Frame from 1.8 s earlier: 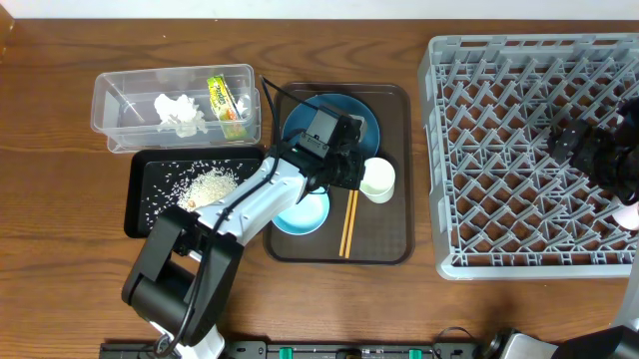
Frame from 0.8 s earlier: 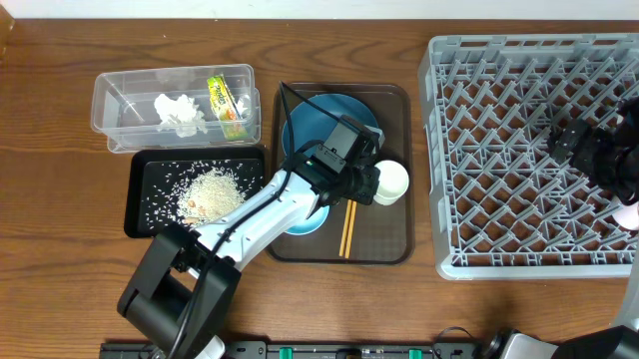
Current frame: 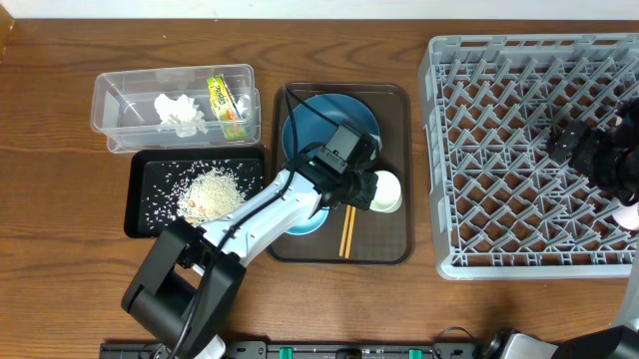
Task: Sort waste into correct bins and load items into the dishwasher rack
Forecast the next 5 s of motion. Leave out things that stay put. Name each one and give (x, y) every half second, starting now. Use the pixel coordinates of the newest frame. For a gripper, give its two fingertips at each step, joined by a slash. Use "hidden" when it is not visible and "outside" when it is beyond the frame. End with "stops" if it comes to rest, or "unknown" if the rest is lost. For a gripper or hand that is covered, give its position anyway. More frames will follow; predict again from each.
white cup: (384, 191) (385, 197) (383, 197) (342, 130) (359, 135) (364, 139) (369, 144) (373, 149) (377, 144) (381, 139) (431, 136)
robot's left gripper: (365, 189)/(368, 190) (367, 193)/(369, 194) (363, 191)/(364, 191) (323, 134)/(323, 133) (341, 139)/(342, 139) (347, 145)/(347, 145) (347, 147)/(348, 146) (355, 152)/(355, 151) (354, 150)/(355, 150) (349, 152)/(357, 146) (303, 173)/(323, 165)
robot's right gripper: (549, 141)/(595, 168) (549, 141)/(595, 168) (549, 141)/(595, 168) (499, 147)/(535, 151) (409, 164)/(427, 138) (375, 176)/(378, 136) (376, 173)/(372, 135) (376, 170)/(372, 135) (375, 166)/(373, 136) (373, 157)/(377, 133) (425, 142)/(445, 135)

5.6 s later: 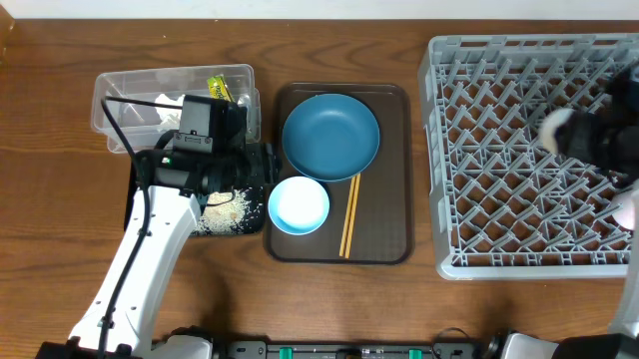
white cup: (565, 133) (599, 163) (606, 185) stops
dark blue plate: (330, 137) (330, 137) (330, 137) (330, 137) (330, 137) (330, 137) (332, 137) (335, 139) (396, 73) (545, 34) (619, 26)
robot's left gripper: (249, 168)/(279, 163) (245, 168)/(275, 163) (245, 169)/(275, 164) (243, 170)/(276, 165) (224, 186)/(261, 180) stops
robot's right gripper: (567, 134)/(599, 144) (619, 162)/outside (604, 176)/(632, 192) (593, 157)/(628, 181) (501, 80)/(538, 86) (381, 111)/(410, 106) (374, 133)/(385, 132) (382, 132)/(382, 132) (453, 56)/(453, 56) outside outside

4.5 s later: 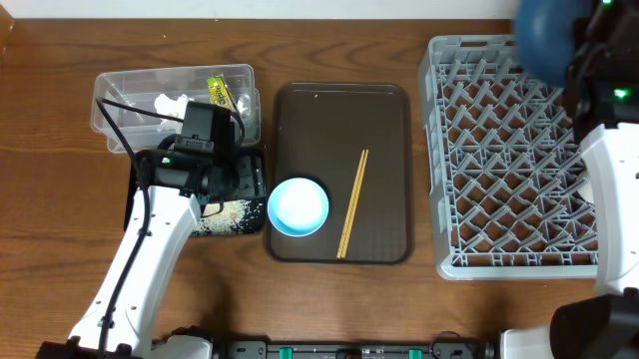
dark blue plate: (555, 32) (619, 26) hidden hidden hidden hidden hidden (591, 109) stops
light blue bowl: (298, 206) (298, 206) (298, 206) (298, 206) (298, 206) (298, 206) (298, 206) (298, 206) (300, 206) (301, 205) (323, 179)
robot's left gripper: (222, 186)/(259, 180) (222, 186)/(259, 180) (222, 186)/(259, 180) (221, 186)/(259, 180) (221, 186)/(259, 180) (221, 186)/(259, 180) (221, 186)/(259, 180) (220, 187)/(258, 181) (194, 201)/(232, 189) stops
robot's right gripper: outside outside outside outside outside outside (521, 66)/(568, 58) (392, 123)/(428, 110) (330, 182)/(352, 171) (319, 196)/(330, 192) (345, 174)/(345, 174)

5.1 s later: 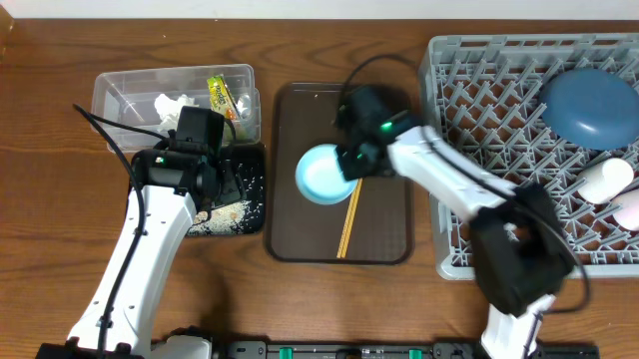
light blue bowl: (326, 175) hidden hidden hidden (549, 92) hidden hidden (510, 115) stops
robot's right gripper: (354, 162)/(354, 162) (507, 79)/(507, 79) (598, 54)/(598, 54) (593, 76)/(593, 76) (565, 89)/(565, 89) (508, 113)/(522, 109) (470, 98)/(505, 96) (368, 155)/(396, 152) (350, 198)/(374, 197) (355, 198)/(380, 198) (358, 203)/(383, 203)

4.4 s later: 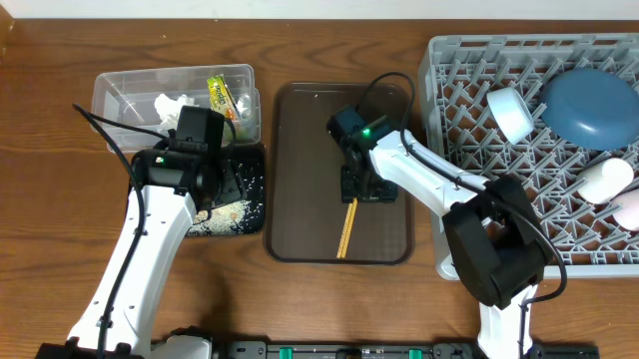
wooden chopstick: (355, 203) (364, 201) (373, 198) (382, 195) (431, 160) (459, 155) hidden hidden hidden hidden hidden
robot's right gripper: (354, 198)/(379, 198) (358, 203)/(383, 203) (368, 203)/(373, 203) (385, 190)/(385, 190) (431, 142)/(431, 142) (456, 152)/(456, 152) (448, 164)/(454, 164) (431, 120)/(449, 119) (345, 176)/(363, 173) (341, 206)/(357, 204) (355, 201)/(355, 201)

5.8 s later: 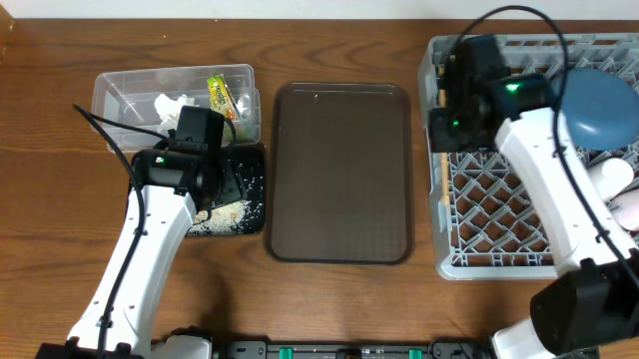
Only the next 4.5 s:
wooden chopstick: (443, 149) (460, 165) (458, 170) (457, 176) stops
robot's left gripper: (192, 201)/(230, 188) (192, 201)/(230, 188) (192, 201)/(230, 188) (200, 191)/(238, 179) (217, 209)/(256, 207) (206, 224)/(247, 220) (192, 236)/(234, 233) stops
robot's right gripper: (447, 140)/(447, 140) (459, 159)/(459, 159) (447, 165)/(462, 165) (442, 149)/(470, 149) (448, 147)/(498, 151) (462, 180)/(516, 181) (465, 227)/(519, 229) (463, 246)/(516, 248) (468, 246)/(522, 247) (466, 209)/(520, 206)

